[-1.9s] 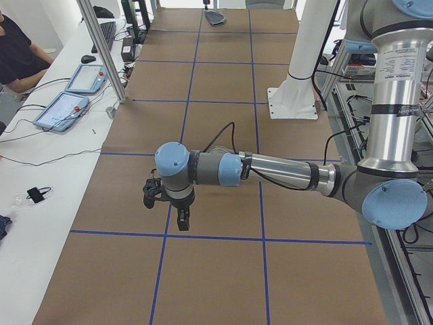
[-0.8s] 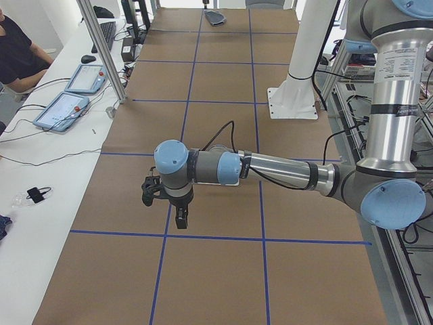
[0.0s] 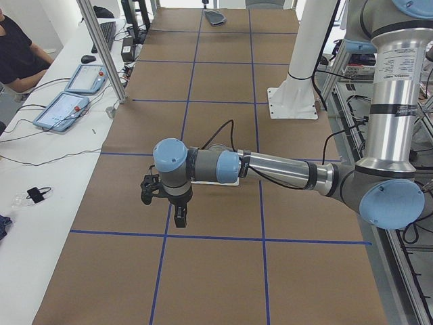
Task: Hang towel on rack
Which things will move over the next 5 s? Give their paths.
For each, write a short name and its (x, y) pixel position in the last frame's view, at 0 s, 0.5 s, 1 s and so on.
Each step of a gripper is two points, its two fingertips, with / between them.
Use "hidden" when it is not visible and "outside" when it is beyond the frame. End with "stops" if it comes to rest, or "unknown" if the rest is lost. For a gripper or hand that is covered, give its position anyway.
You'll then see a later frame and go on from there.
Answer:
robot's left gripper: (183, 223)/(185, 199) (174, 216)/(179, 192) (168, 213)/(174, 190) (167, 217)/(173, 194) (168, 221)/(174, 198) (168, 220)/(173, 197) stops
robot's right gripper: (205, 8)/(207, 3) (203, 8)/(205, 3) (200, 9)/(201, 3) (203, 12)/(203, 6) (211, 14)/(211, 7) (217, 20)/(216, 14) (216, 25)/(215, 19) stops

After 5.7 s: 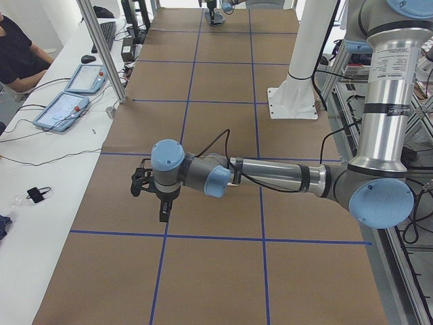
blue and grey towel: (215, 18) (208, 21) (198, 22) (184, 19) (175, 20) (172, 27) (177, 38) (181, 50) (184, 56) (186, 58) (186, 59)
robot's left gripper: (166, 218)/(171, 195) (165, 216)/(169, 193) (158, 205)/(161, 182) (147, 169)/(147, 148) (153, 131)/(147, 113) (167, 107)/(156, 93) (177, 89)/(164, 78) (190, 72)/(175, 64) (193, 67)/(178, 61) (192, 73)/(179, 62) (192, 75)/(179, 65)
robot's right gripper: (213, 23)/(213, 23) (203, 18)/(203, 18) (192, 9)/(192, 9) (179, 0)/outside outside (171, 11)/(171, 11) (178, 23)/(178, 23) (180, 31)/(180, 31) (182, 37)/(182, 37) (183, 40)/(184, 40) (184, 40)/(184, 40)

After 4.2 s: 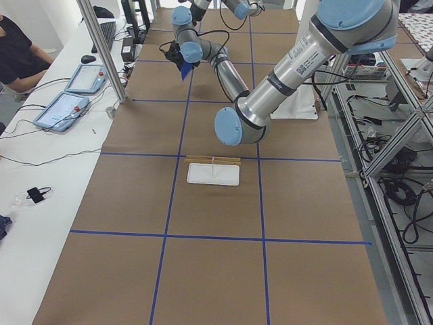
robot's left gripper: (193, 69)/(179, 61) (191, 75)/(179, 64) (194, 71)/(179, 62) (194, 60)/(179, 52) (194, 57)/(178, 51) (194, 57)/(178, 52) (195, 55)/(179, 50) (196, 54)/(181, 50) (192, 52)/(190, 51) (192, 52)/(191, 51) (198, 53)/(184, 48)

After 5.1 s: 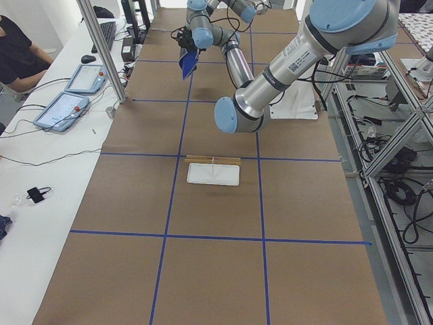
blue and grey towel: (189, 58) (189, 58) (189, 58) (189, 58) (190, 58) (190, 59) (191, 59) (193, 62) (188, 67) (191, 82) (196, 98)
robot's left gripper: (199, 53)/(183, 48) (199, 54)/(183, 49) (199, 53)/(183, 47) (199, 53)/(183, 48) (200, 53)/(185, 49) (194, 52)/(191, 51) (193, 50)/(193, 50) (191, 51)/(191, 51) (188, 57)/(188, 57) (194, 68)/(194, 67) (194, 83)/(194, 83)
robot's right gripper: (186, 38)/(186, 38) (186, 37)/(186, 37) (187, 38)/(187, 38) (187, 38)/(187, 38) (187, 37)/(187, 37) (187, 36)/(188, 37) (188, 36)/(188, 36) (188, 34)/(190, 35) (192, 30)/(195, 30) (190, 23)/(191, 18) (189, 14)/(189, 7)

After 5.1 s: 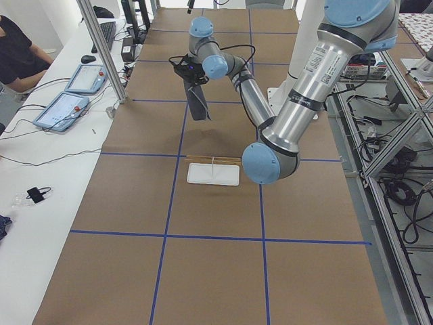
blue and grey towel: (196, 100) (198, 125) (200, 143) (202, 151) (204, 158) stops
robot's left gripper: (194, 86)/(194, 85) (193, 114)/(193, 113) (202, 137)/(201, 137) (211, 149)/(211, 149) (210, 169)/(210, 168) (207, 178)/(207, 177) (209, 191)/(201, 180) (208, 201)/(196, 184) (197, 221)/(191, 200) (186, 232)/(187, 208) (175, 228)/(178, 205)
robot's right gripper: (189, 13)/(189, 6) (194, 4)/outside (198, 3)/outside (201, 4)/outside (204, 4)/outside (206, 4)/outside (206, 5)/outside (206, 5)/outside (207, 6)/outside (209, 5)/outside (215, 3)/outside

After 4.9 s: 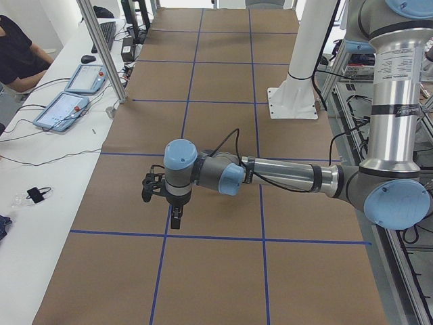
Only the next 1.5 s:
robot's left gripper: (176, 226)/(179, 203) (177, 235)/(179, 212) stops

